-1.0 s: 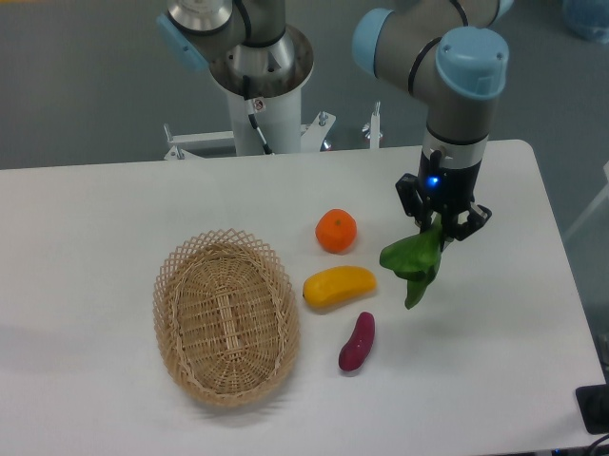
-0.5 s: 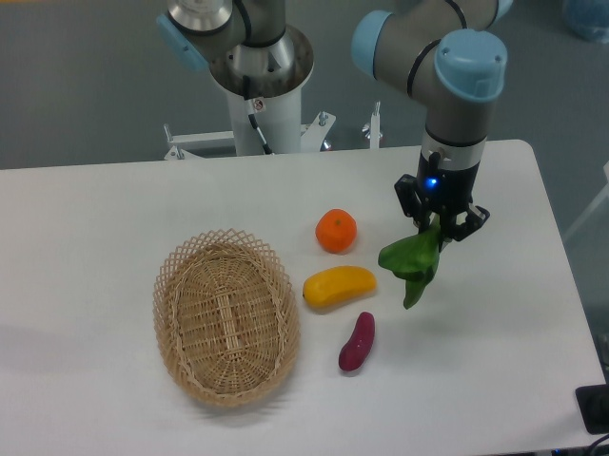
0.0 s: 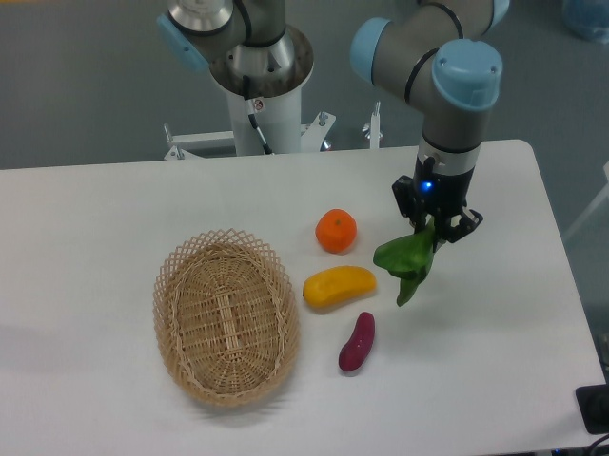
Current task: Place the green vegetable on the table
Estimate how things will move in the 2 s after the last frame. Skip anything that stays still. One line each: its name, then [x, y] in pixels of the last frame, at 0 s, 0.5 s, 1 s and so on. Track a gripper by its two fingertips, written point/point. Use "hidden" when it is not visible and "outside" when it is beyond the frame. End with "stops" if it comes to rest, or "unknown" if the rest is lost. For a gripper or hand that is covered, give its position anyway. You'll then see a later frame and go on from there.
green leafy vegetable: [409, 256] [428, 280] [439, 293] [437, 294] [435, 296]
gripper: [435, 247]/[416, 236] [455, 267]/[438, 256] [466, 283]/[449, 272] [480, 288]/[438, 260] [498, 289]/[453, 261]

